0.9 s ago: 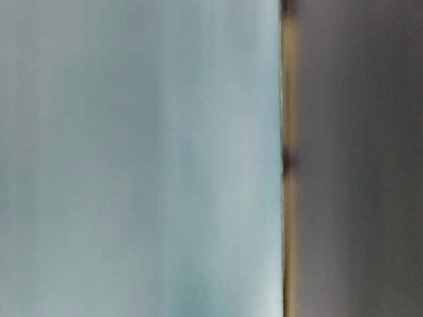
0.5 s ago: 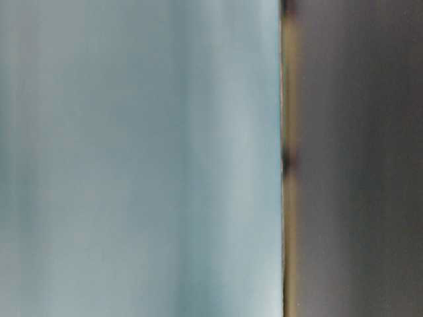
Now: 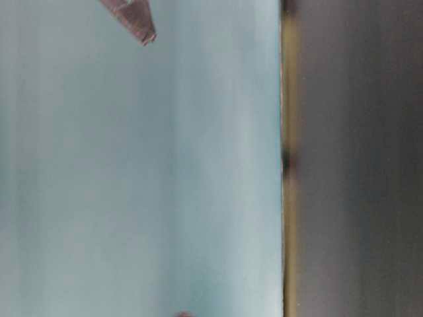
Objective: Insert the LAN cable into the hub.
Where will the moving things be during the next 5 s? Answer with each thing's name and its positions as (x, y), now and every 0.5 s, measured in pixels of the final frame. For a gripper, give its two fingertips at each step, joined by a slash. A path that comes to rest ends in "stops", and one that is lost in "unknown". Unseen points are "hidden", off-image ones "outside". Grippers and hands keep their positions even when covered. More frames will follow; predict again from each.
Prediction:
grey hub: hidden hidden hidden hidden hidden (379, 287) (370, 288) (359, 290) (348, 291) (334, 266) (334, 260)
blue LAN cable: hidden hidden hidden hidden hidden hidden hidden hidden hidden (363, 82) (358, 91)
left gripper: (185, 314)/(185, 316) (322, 296)/(340, 316) (405, 273)/(415, 295) (422, 253)/(422, 271) (422, 271)/(422, 280) (399, 296)/(377, 288) (385, 302)/(357, 290) (375, 304)/(348, 291) (367, 304)/(338, 291) (351, 267)/(325, 256) (351, 258)/(325, 249)
right gripper: (146, 44)/(154, 39) (145, 66)/(153, 61) (146, 73)/(154, 69) (148, 70)/(157, 65) (199, 42)/(207, 38) (354, 41)/(331, 57) (402, 57)/(380, 76) (414, 77)/(404, 91) (422, 85)/(422, 96) (372, 127)/(360, 135) (365, 147)/(352, 155)

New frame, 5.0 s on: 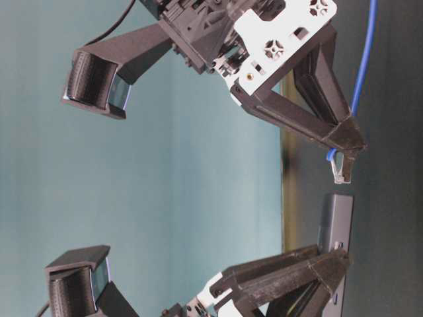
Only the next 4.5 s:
grey hub: (334, 260) (337, 259) (346, 256) (362, 253) (378, 249) (369, 232) (359, 225) (366, 243) (379, 248) (400, 252)
blue LAN cable: (358, 91) (363, 94) (370, 95) (379, 92) (389, 90) (405, 107) (413, 116) (405, 94) (406, 128) (415, 163)
left gripper: (351, 258)/(325, 249) (354, 255)/(328, 246) (363, 251)/(337, 242) (380, 245)/(353, 235) (397, 238)/(369, 228) (394, 222)/(366, 212) (385, 214)/(359, 206) (387, 228)/(361, 220) (398, 234)/(371, 228) (421, 241)/(394, 232)
right gripper: (365, 147)/(352, 155) (365, 156)/(352, 164) (371, 160)/(358, 168) (385, 157)/(372, 165) (399, 154)/(386, 163) (414, 152)/(401, 161) (420, 154)/(407, 163) (412, 164)/(399, 172) (409, 90)/(370, 95) (387, 79)/(355, 86)

